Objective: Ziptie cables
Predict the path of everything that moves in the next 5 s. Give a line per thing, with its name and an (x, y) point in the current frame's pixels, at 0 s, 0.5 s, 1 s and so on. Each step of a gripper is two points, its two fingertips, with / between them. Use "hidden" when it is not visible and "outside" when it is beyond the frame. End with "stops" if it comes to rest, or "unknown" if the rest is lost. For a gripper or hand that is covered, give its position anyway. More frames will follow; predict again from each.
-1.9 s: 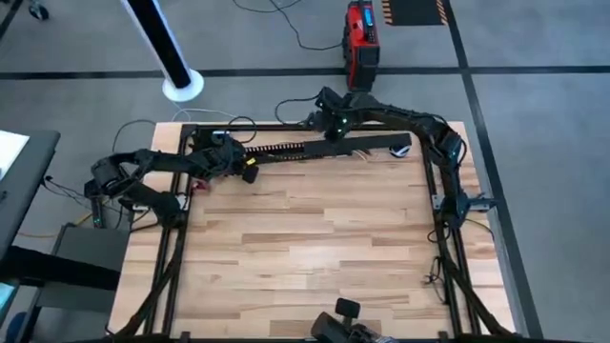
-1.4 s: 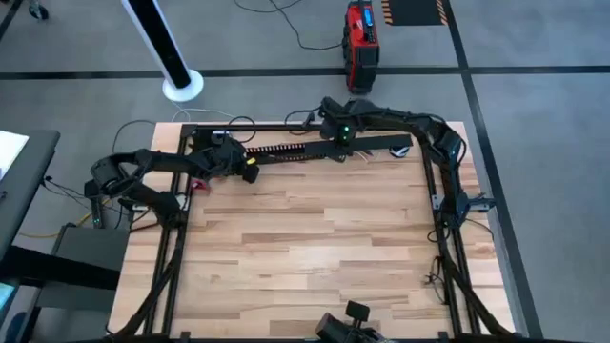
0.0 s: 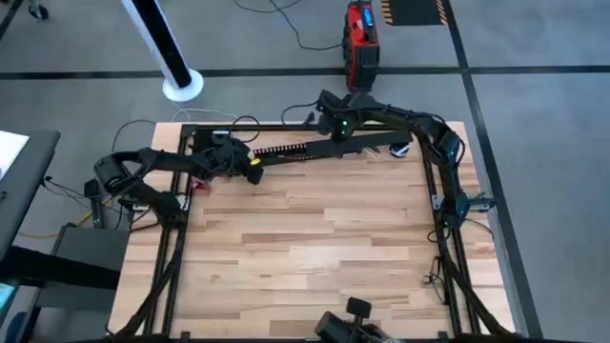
left gripper: (261, 161)/(257, 154) (261, 161)/(257, 154) (261, 161)/(257, 154) (261, 161)/(257, 154) (261, 161)/(257, 154) (261, 160)/(257, 153) (264, 156)/(258, 147) (277, 158)/(270, 144) (302, 161)/(295, 143) (301, 153)/(294, 137) (299, 147)/(292, 133)
right gripper: (324, 149)/(321, 138) (322, 149)/(319, 139) (320, 149)/(317, 139) (315, 153)/(312, 142) (309, 155)/(306, 143) (304, 154)/(301, 142) (302, 147)/(300, 136) (311, 146)/(309, 135) stops

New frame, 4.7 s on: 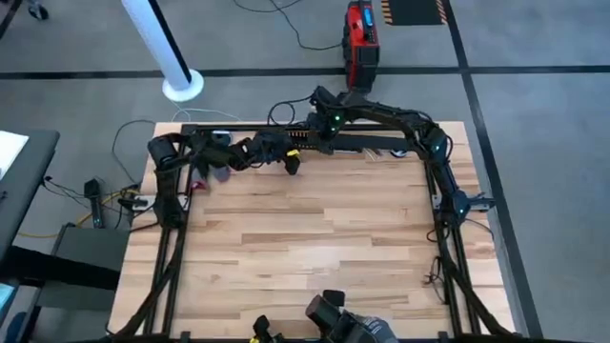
flat black duct cover: (360, 142) (360, 142) (360, 142) (360, 141) (358, 139) (355, 136) (352, 132) (351, 132) (352, 135) (352, 142) (353, 144)
left gripper: (299, 149)/(292, 134) (299, 146)/(292, 132) (302, 144)/(295, 131) (304, 140)/(298, 129) (304, 138)/(299, 128) (303, 135)/(299, 128) (301, 132)/(298, 128) (288, 128)/(284, 124) (273, 134)/(269, 129) (264, 141)/(261, 136) (266, 142)/(264, 137)

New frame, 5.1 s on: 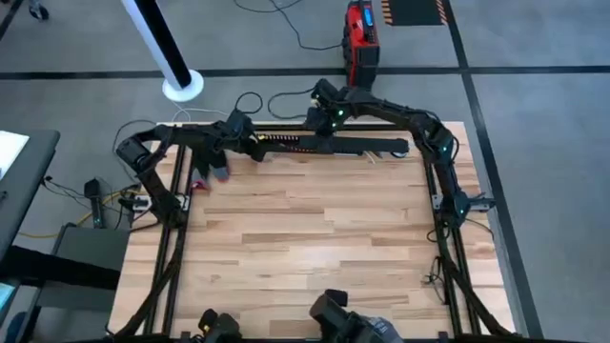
flat black duct cover: (354, 144) (353, 142) (350, 141) (350, 141) (350, 141) (349, 138) (344, 140) stops
left gripper: (267, 142)/(264, 137) (267, 142)/(264, 137) (267, 142)/(264, 137) (267, 142)/(264, 137) (267, 142)/(264, 137) (267, 141)/(264, 136) (269, 140)/(265, 133) (285, 147)/(281, 135) (288, 143)/(283, 132) (287, 138)/(284, 131) (284, 134)/(280, 128)
right gripper: (312, 145)/(310, 134) (320, 145)/(317, 134) (315, 145)/(314, 134) (322, 140)/(318, 131) (335, 141)/(332, 132) (334, 140)/(330, 131) (331, 142)/(328, 132) stops

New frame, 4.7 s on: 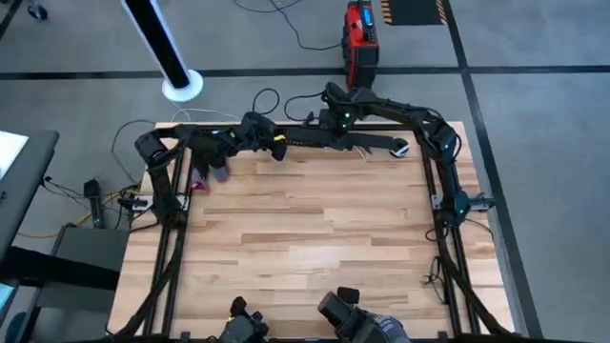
flat black duct cover: (340, 138) (340, 140) (340, 145) (332, 146) (328, 148) (329, 148) (337, 154) (339, 157) (338, 158) (341, 159) (350, 161)
slotted black cable duct with wires: (300, 137) (300, 139) (300, 142) (295, 143) (292, 144) (292, 144) (300, 150) (303, 152) (304, 154) (308, 155) (313, 157)
left gripper: (287, 136)/(284, 131) (279, 135)/(275, 129) (259, 141)/(258, 134) (266, 140)/(263, 133) (269, 142)/(265, 134) (267, 138)/(263, 131) (256, 141)/(255, 134) (255, 144)/(254, 138) (258, 147)/(257, 141) (262, 149)/(261, 143) (267, 150)/(265, 145)
right gripper: (328, 141)/(325, 131) (327, 142)/(324, 131) (327, 146)/(325, 135) (320, 147)/(318, 137) (316, 148)/(314, 137) (316, 149)/(314, 138) (325, 155)/(323, 144) stops

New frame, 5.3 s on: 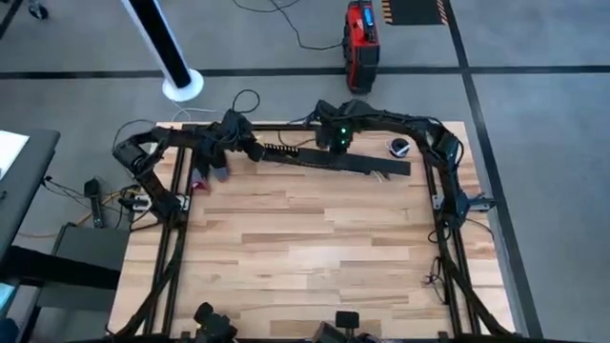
flat black duct cover: (355, 162) (355, 162) (354, 161) (356, 162) (356, 162) (356, 162) (356, 161) (354, 159) (350, 151) (347, 140) (344, 133)
slotted black cable duct with wires: (316, 158) (316, 158) (316, 157) (318, 158) (318, 158) (318, 158) (317, 158) (316, 156) (312, 151) (310, 144) (307, 140)
left gripper: (267, 152)/(266, 146) (266, 152)/(265, 147) (267, 152)/(266, 147) (269, 152)/(268, 147) (269, 152)/(268, 147) (279, 147)/(276, 139) (295, 157)/(289, 144) (294, 153)/(289, 143) (291, 150)/(287, 142) (290, 148)/(286, 141) (289, 145)/(285, 139)
right gripper: (332, 160)/(329, 150) (332, 160)/(330, 150) (331, 159)/(328, 149) (329, 159)/(326, 149) (330, 161)/(327, 151) (330, 161)/(327, 151) (329, 160)/(326, 150) (327, 159)/(324, 148) (325, 154)/(322, 143) (325, 147)/(322, 136) (324, 142)/(320, 132)

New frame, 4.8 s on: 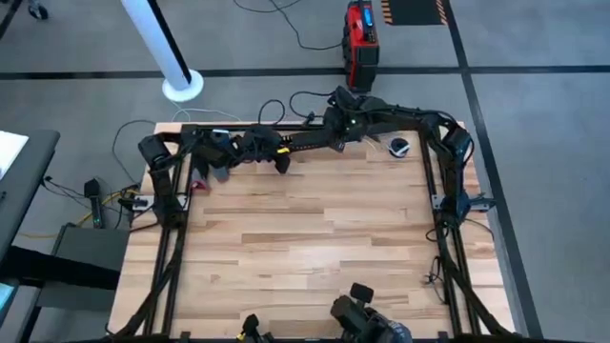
flat black duct cover: (345, 133) (342, 133) (340, 133) (338, 133) (337, 133) (340, 140) (340, 142) (339, 142) (335, 144) stops
slotted black cable duct with wires: (308, 140) (305, 139) (304, 138) (304, 138) (303, 138) (309, 143) (309, 145) (308, 145) (305, 147) (306, 151) (307, 153)
left gripper: (290, 147)/(285, 140) (288, 143)/(284, 136) (286, 140)/(282, 134) (284, 140)/(281, 133) (282, 140)/(279, 133) (265, 147)/(261, 138) (260, 146)/(255, 139) (259, 144)/(255, 138) (260, 145)/(257, 139) (263, 150)/(260, 144) (276, 162)/(273, 152)

